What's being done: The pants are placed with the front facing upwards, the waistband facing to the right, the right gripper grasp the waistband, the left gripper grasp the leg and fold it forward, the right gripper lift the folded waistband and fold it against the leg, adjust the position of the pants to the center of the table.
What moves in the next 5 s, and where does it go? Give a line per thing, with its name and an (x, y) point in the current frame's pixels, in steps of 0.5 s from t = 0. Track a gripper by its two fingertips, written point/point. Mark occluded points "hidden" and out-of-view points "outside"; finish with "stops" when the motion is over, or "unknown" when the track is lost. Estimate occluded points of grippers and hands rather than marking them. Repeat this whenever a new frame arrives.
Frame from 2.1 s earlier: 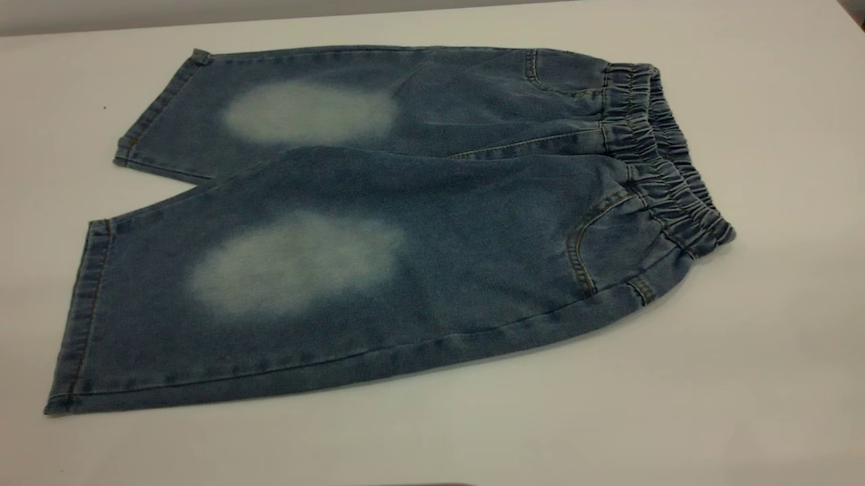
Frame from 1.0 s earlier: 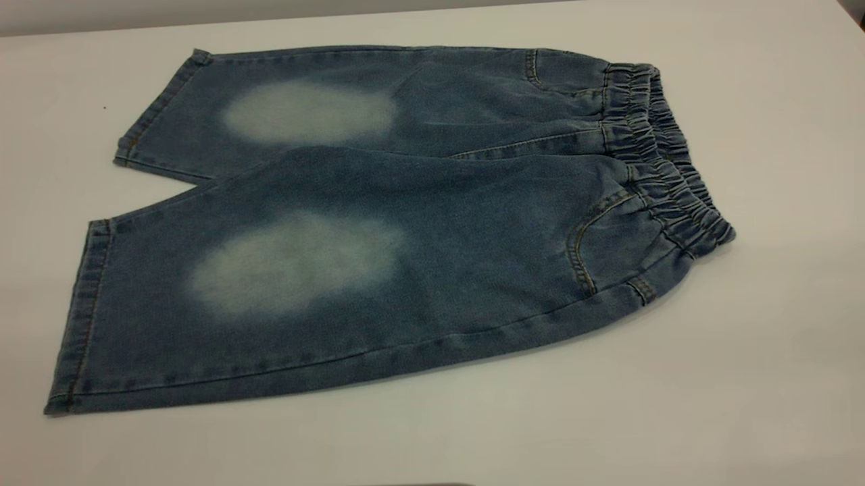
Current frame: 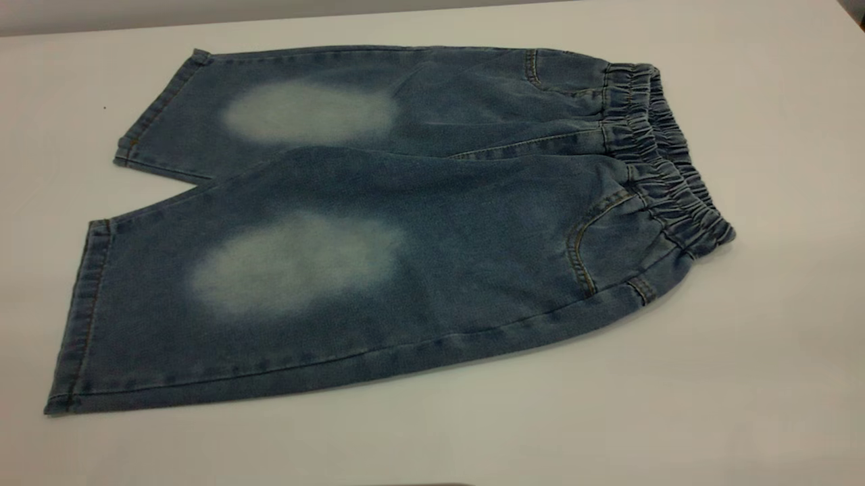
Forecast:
robot's left gripper: outside outside outside outside outside outside outside outside outside outside/(10, 236) outside/(23, 292)
robot's right gripper: outside outside outside outside/(802, 28) (702, 152)/(758, 191) (673, 218)/(725, 250) (676, 218)/(725, 250) (642, 201)/(678, 235) (659, 225)/(662, 228) stops

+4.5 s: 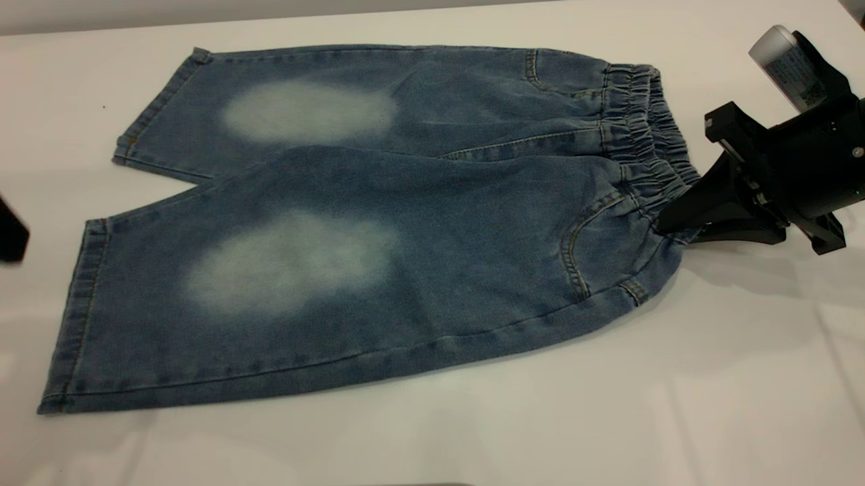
blue denim pants: (374, 221) (374, 221) (373, 221) (372, 221) (371, 220) (369, 220) (379, 209) (415, 205) (446, 203) (453, 175) (459, 148)
robot's left gripper: outside/(10, 243) outside/(26, 294) outside/(71, 368) (16, 410)/(87, 394) (45, 395)/(80, 387) (61, 390)/(68, 389) (24, 319)/(31, 318) (40, 284)/(47, 283) (62, 186)/(69, 185) (147, 113)/(154, 113) (207, 53)/(212, 53)
robot's right gripper: (659, 228)/(662, 231) (659, 229)/(662, 231) (659, 231)/(662, 234) (659, 231)/(662, 234) (658, 231)/(662, 233) (658, 231)/(661, 233) (663, 169)/(665, 171) (718, 168)/(721, 170) (752, 164)/(756, 166) (768, 132)/(772, 134) (729, 141)/(733, 143)

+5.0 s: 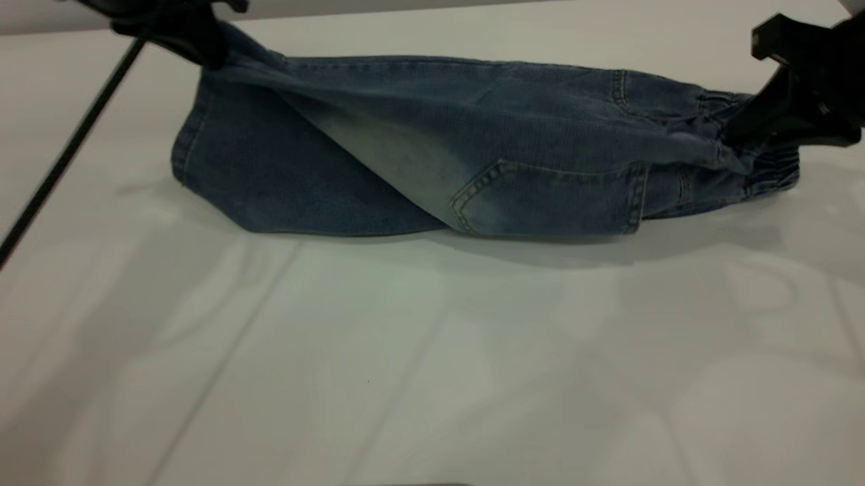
blue denim pants: (459, 146) (465, 131) (470, 116) (474, 112) (479, 117) (486, 119) (487, 119) (487, 119) (487, 119) (481, 120) (477, 113)
robot's left gripper: (213, 49)/(219, 50) outside (281, 26)/(285, 27) (251, 22)/(256, 24) (235, 15)/(268, 29) outside (175, 25)/(217, 41) (189, 24)/(231, 38) (194, 21)/(236, 35) (310, 14)/(350, 31) (413, 70)/(451, 86)
robot's right gripper: (727, 140)/(730, 142) (700, 94)/(703, 96) (683, 84)/(686, 85) (694, 89)/(702, 91) (675, 73)/(729, 89) outside (682, 85)/(723, 123) (746, 112)/(785, 154) (720, 103)/(750, 146) (710, 102)/(719, 121) (711, 83)/(713, 90)

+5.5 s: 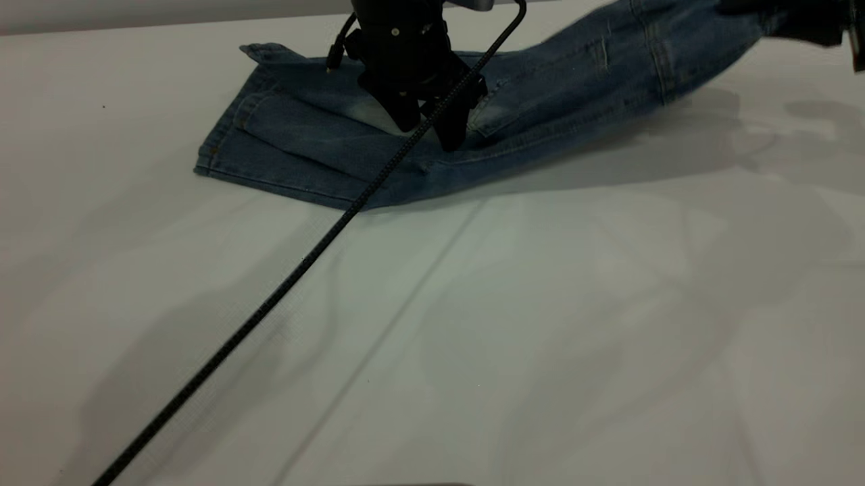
blue denim pants: (473, 105) (476, 111) (476, 119) (476, 119) (450, 119) (419, 119) (415, 125) (408, 130) (388, 128) (373, 129) (372, 131)
robot's left gripper: (421, 127)/(456, 143) (477, 134)/(513, 149) (432, 113)/(468, 132) (292, 60)/(328, 75) (288, 119)/(319, 135) (294, 119)/(325, 134) (283, 100)/(317, 113) outside outside outside outside
robot's right gripper: (719, 11)/(722, 19) outside outside outside outside outside outside outside (302, 13)/(327, 25) (359, 19)/(411, 41) outside

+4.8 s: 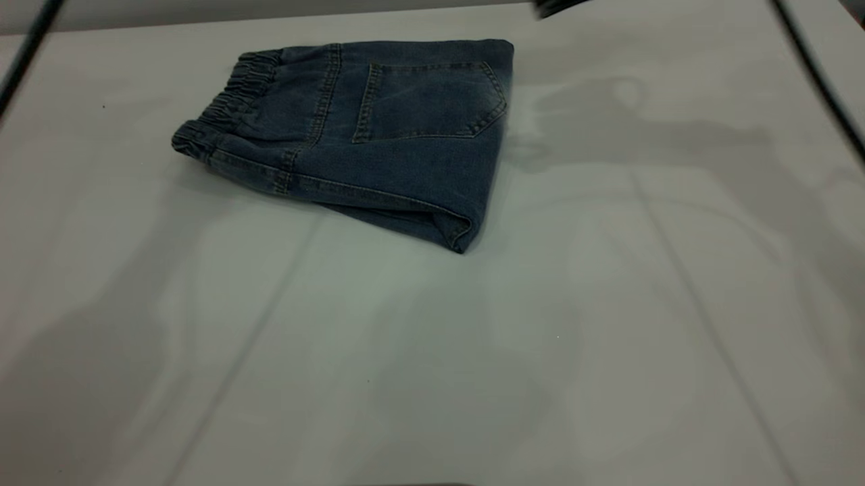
blue denim pants: (372, 131) (372, 131) (378, 132) (394, 138) (400, 140) stops
robot's left gripper: outside (272, 78)/(281, 101) (325, 151)/(327, 178) (365, 171)/(389, 199) (376, 51)/(410, 77) outside outside outside outside outside outside
robot's right gripper: outside/(516, 6) outside/(551, 3) outside/(549, 7) outside/(548, 10) outside outside outside stops

